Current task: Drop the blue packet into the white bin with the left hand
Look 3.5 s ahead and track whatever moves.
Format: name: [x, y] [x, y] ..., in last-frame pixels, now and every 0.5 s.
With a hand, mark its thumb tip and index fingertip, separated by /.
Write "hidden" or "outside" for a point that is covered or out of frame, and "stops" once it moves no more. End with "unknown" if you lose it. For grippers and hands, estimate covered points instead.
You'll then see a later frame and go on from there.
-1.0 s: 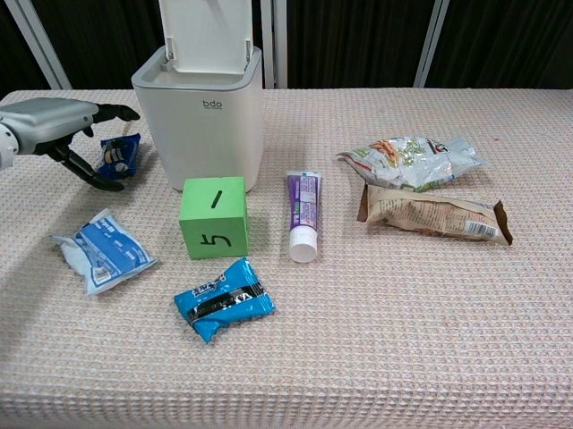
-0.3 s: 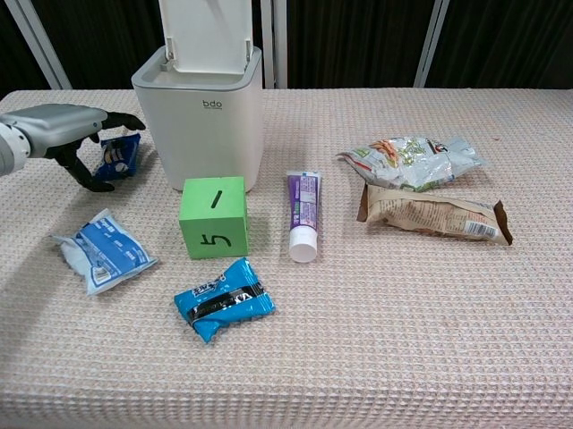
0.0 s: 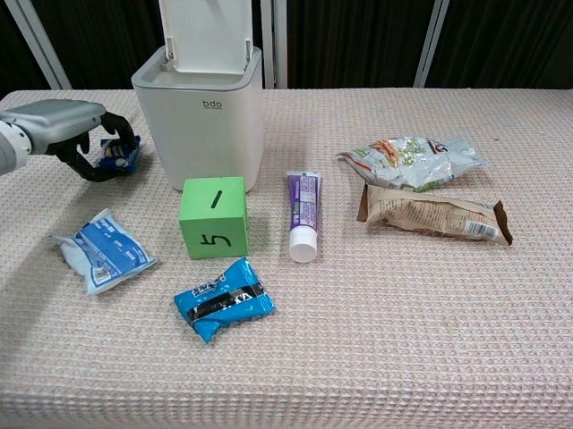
dark blue snack packet: [119, 156] [115, 151] [107, 124] [73, 30] hidden [198, 40] hidden hidden
left robot hand: [116, 173]/[133, 148] [117, 162]/[124, 142] [106, 134]/[111, 114] [70, 45]/[68, 13] outside [195, 55]/[202, 24] [172, 63]/[184, 0] outside

